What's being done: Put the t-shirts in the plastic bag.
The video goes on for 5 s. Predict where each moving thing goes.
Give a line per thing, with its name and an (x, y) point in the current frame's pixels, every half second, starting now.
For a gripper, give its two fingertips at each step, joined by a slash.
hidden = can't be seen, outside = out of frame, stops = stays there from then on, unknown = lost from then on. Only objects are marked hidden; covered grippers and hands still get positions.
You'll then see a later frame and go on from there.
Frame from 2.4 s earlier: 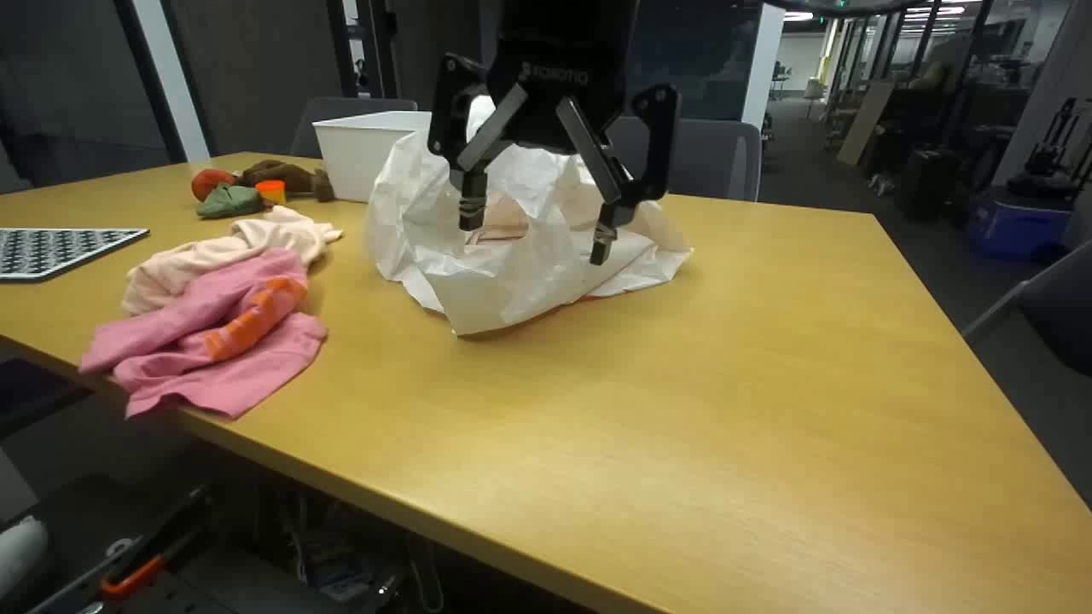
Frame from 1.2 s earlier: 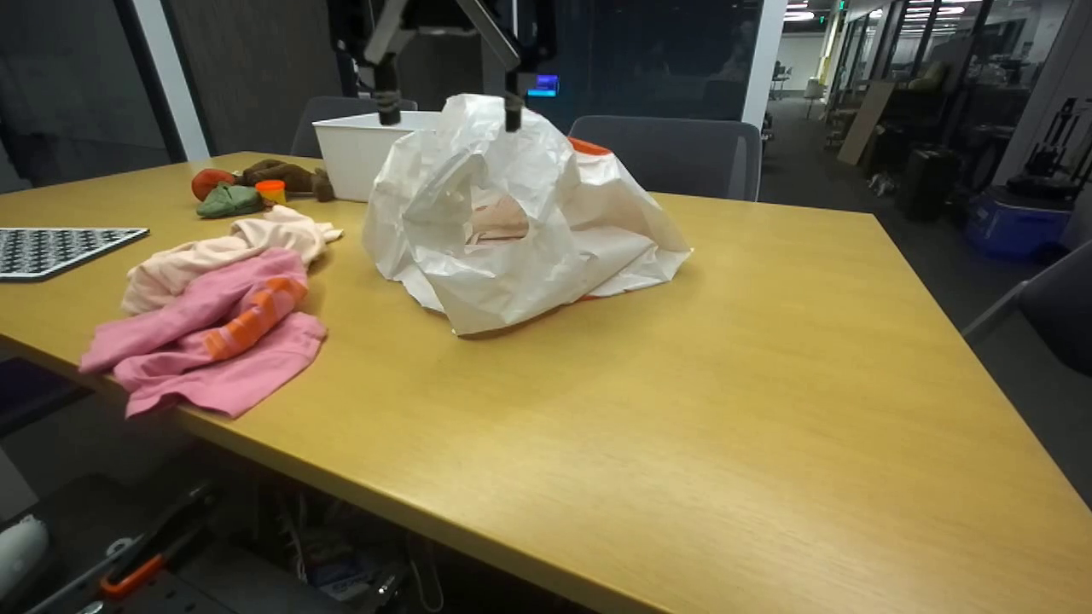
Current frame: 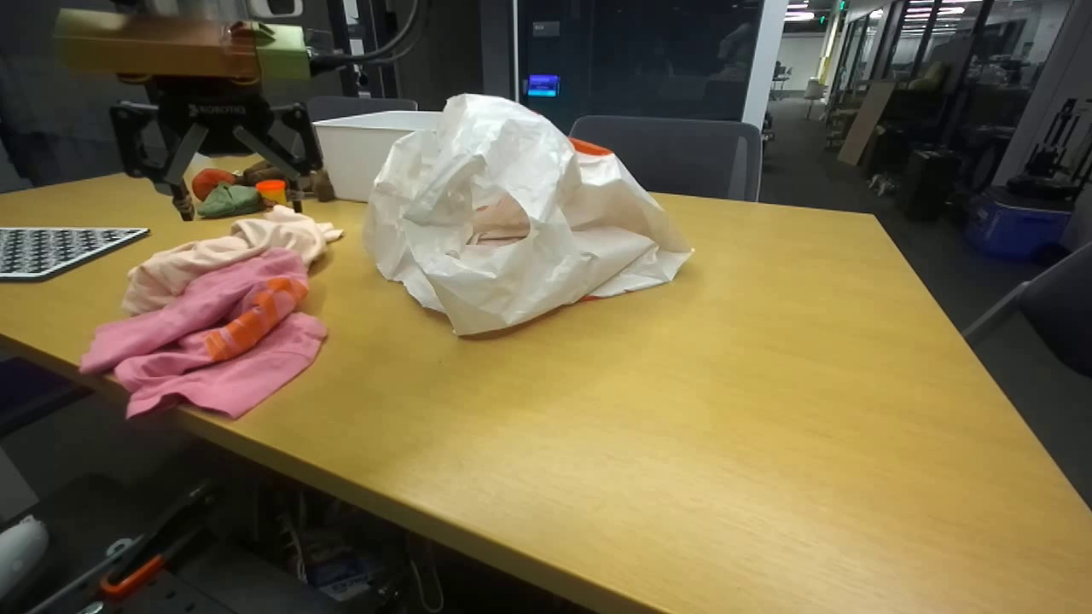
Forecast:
pink t-shirt with orange print: (213, 333) (213, 333) (212, 334) (202, 344) (196, 338) (222, 315) (287, 277) (367, 254) (446, 231) (499, 230) (534, 244)
white plastic bag: (515, 218) (515, 218) (516, 220) (517, 230) (516, 227) (515, 224) (520, 224) (536, 222) (553, 219) (567, 219) (579, 220)
gripper: (295, 210)/(195, 218) (311, 223)/(215, 232) (322, 285)/(230, 286) (282, 345)/(197, 341) (241, 353)/(209, 351) (249, 324)/(248, 324) (312, 245)/(310, 245) (404, 216)/(402, 217) (486, 193)/(483, 194) (494, 237)/(492, 238) (559, 210)/(556, 212)

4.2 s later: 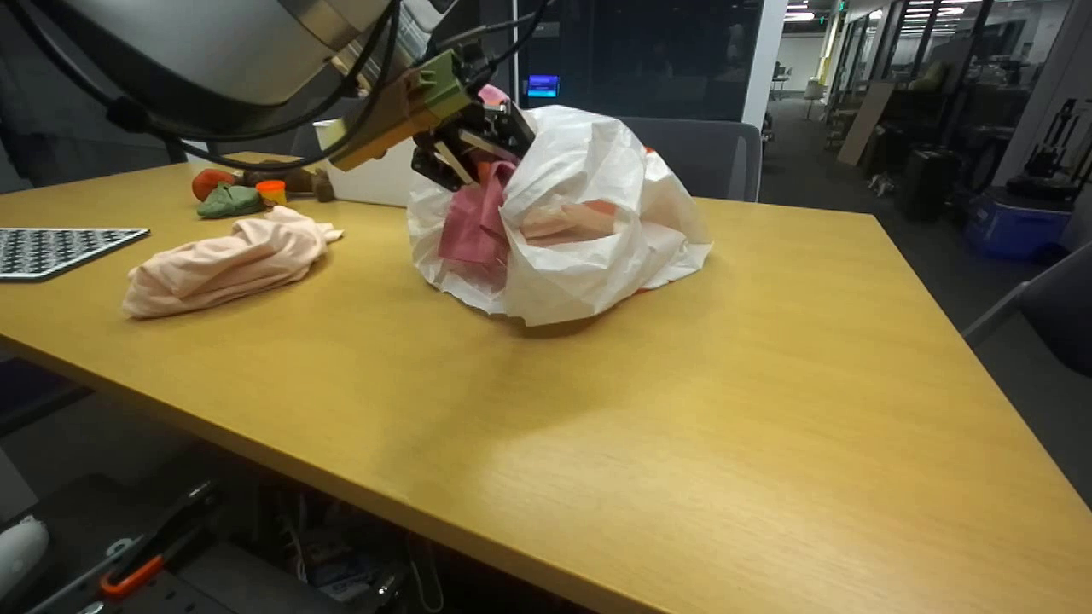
pink t-shirt with orange print: (478, 222) (513, 235) (548, 249) (553, 255) (546, 252) stops
white plastic bag: (560, 218) (572, 219) stops
gripper: (504, 193)/(503, 193) (508, 241)/(504, 243) (578, 220)/(576, 221) (578, 256)/(549, 270) (542, 212)/(487, 238) (430, 269)/(362, 288) (303, 246)/(213, 253) (252, 234)/(156, 228) (254, 248)/(172, 254) (296, 273)/(233, 290) (305, 273)/(283, 280)

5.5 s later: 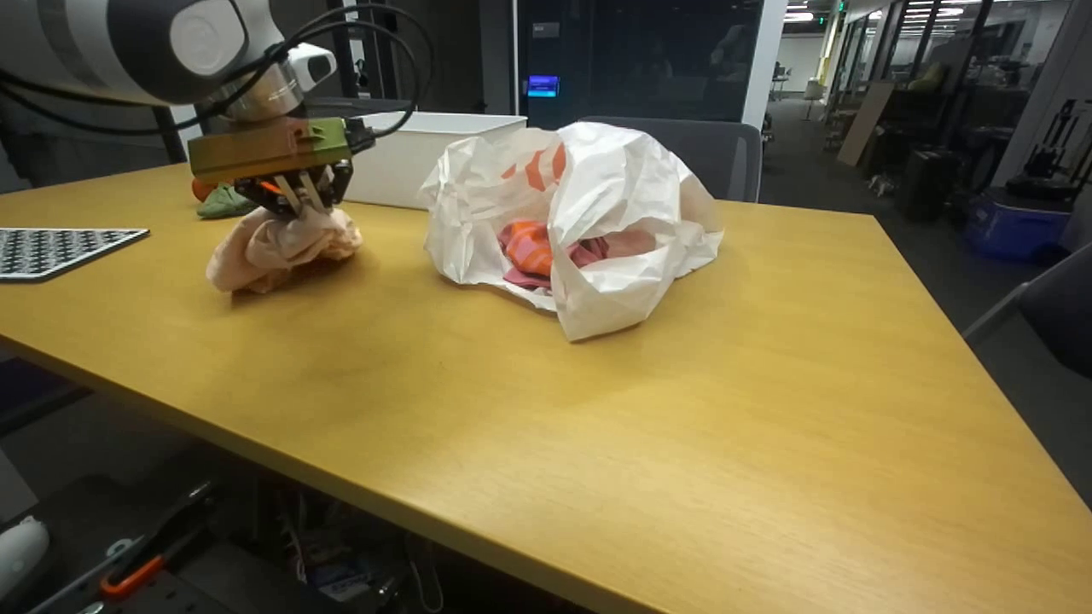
peach t-shirt: (282, 244) (286, 224) (330, 180) (384, 131) (429, 146) (471, 190) (513, 235) (519, 250) (521, 255) (534, 250) (548, 243)
gripper: (325, 227)/(314, 229) (311, 197)/(298, 199) (357, 125)/(345, 129) (391, 50)/(381, 56) (461, 28)/(453, 37) (509, 95)/(501, 104) (544, 180)/(537, 187) (560, 206)/(553, 213) (553, 228)/(546, 234) (581, 209)/(575, 215) (604, 193)/(585, 215)

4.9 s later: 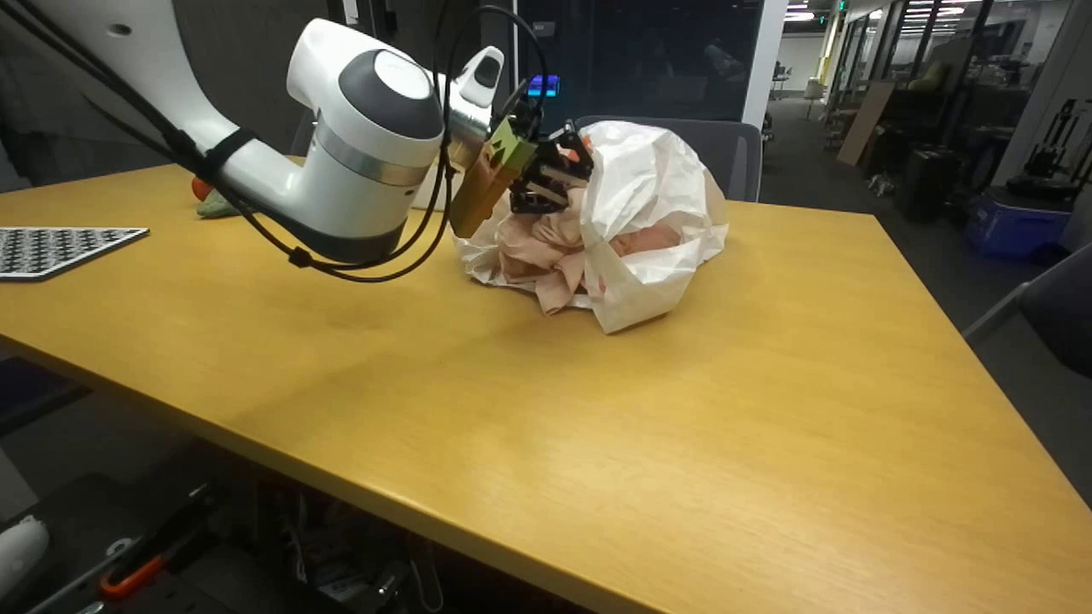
gripper: (602, 194)/(590, 207) (602, 182)/(565, 221) (582, 158)/(539, 206) (534, 166)/(484, 206) (473, 175)/(417, 201) (473, 177)/(417, 199) (495, 183)/(438, 204) (504, 169)/(447, 189) (507, 181)/(449, 198) (494, 197)/(459, 206) (498, 214)/(496, 215)

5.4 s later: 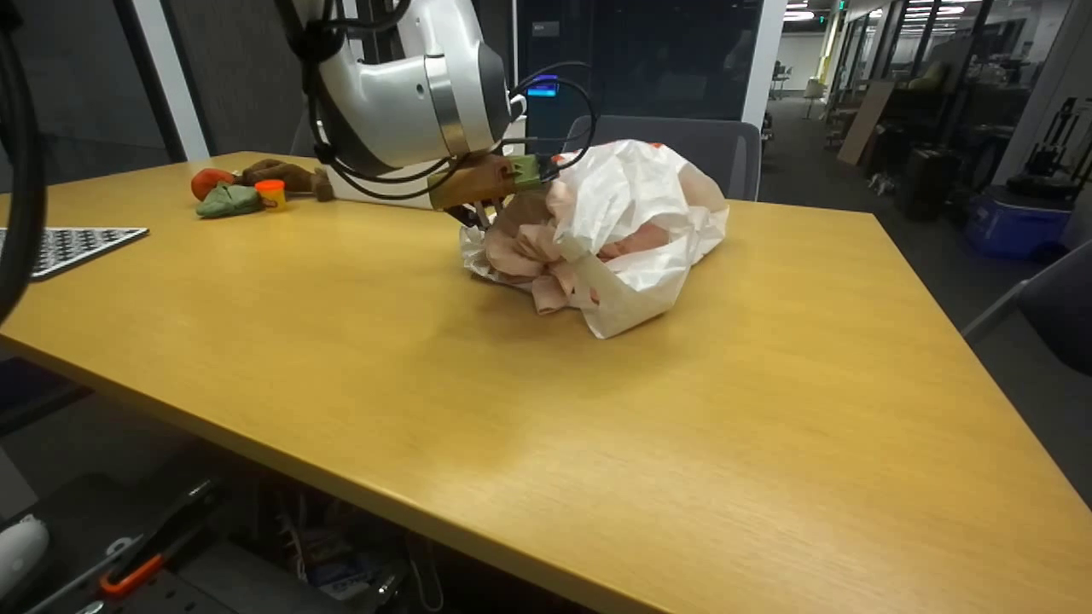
peach t-shirt: (543, 246) (538, 244) (533, 243) (529, 241) (527, 241) (526, 241) (524, 239) (535, 233) (551, 222) (578, 198) (536, 196)
white plastic bag: (599, 230) (591, 229) (584, 228) (581, 227) (583, 226) (577, 224) (563, 220) (569, 210) (574, 194) (570, 166) (524, 148)
gripper: (503, 238)/(493, 240) (493, 237)/(452, 242) (502, 224)/(448, 232) (504, 227)/(462, 236) (499, 226)/(487, 228) (480, 228)/(480, 228) (430, 209)/(429, 209) (450, 152)/(449, 153) (467, 85)/(466, 86) (479, 8)/(478, 8) outside

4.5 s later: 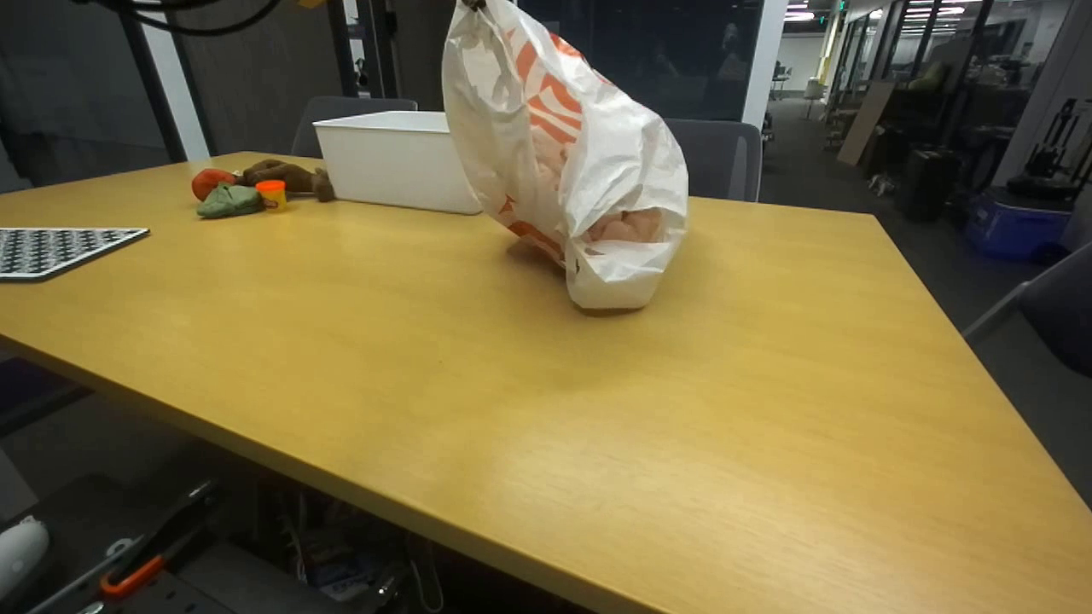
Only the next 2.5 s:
peach t-shirt: (580, 196) (531, 197) (452, 218) (448, 223) (443, 227) (440, 230)
white plastic bag: (570, 164) (521, 151) (481, 191) (472, 196) (463, 201) (457, 205)
gripper: (479, 2)/(479, 2) outside (419, 67)/(418, 68) (388, 146)/(385, 147) (404, 153)/(354, 155) (401, 95)/(312, 100)

